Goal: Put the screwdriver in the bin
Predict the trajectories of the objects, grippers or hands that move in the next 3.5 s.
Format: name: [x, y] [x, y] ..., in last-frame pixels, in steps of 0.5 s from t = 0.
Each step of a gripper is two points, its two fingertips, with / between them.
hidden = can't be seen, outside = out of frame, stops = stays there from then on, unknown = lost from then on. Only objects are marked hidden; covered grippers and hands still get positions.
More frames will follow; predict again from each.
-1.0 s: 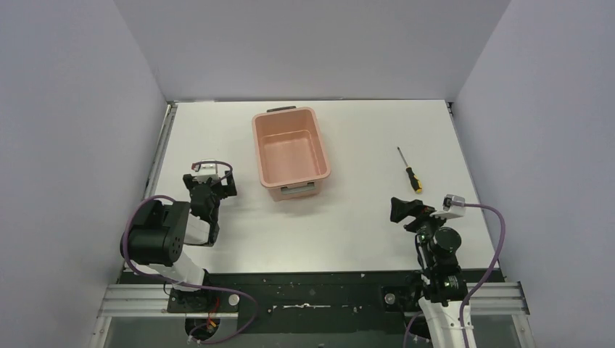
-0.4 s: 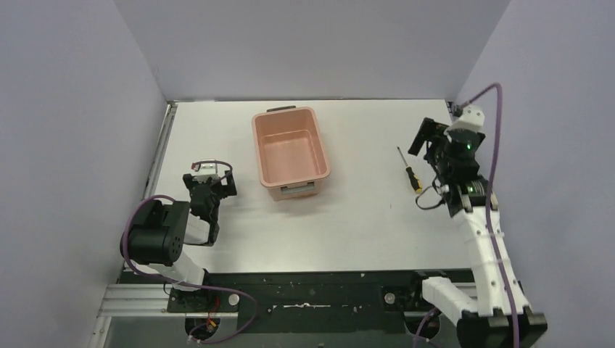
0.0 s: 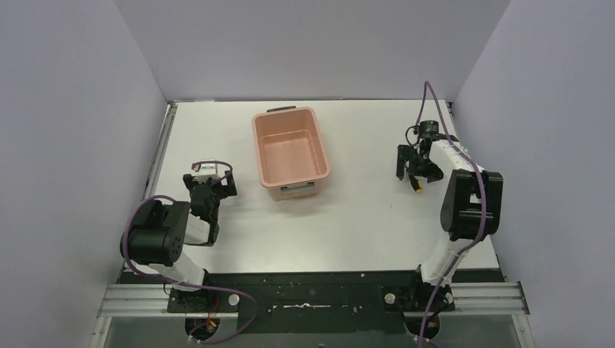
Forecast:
screwdriver with black and yellow handle: [409, 170] [410, 169] [354, 120] hidden hidden [286, 168] stops
right gripper: [400, 178]/[430, 181] [407, 175]/[416, 175] [351, 129]/[358, 129] [310, 158]/[317, 157] [289, 175]/[307, 171] [301, 146]/[332, 143] [368, 172]/[399, 177] [385, 196]/[415, 202]

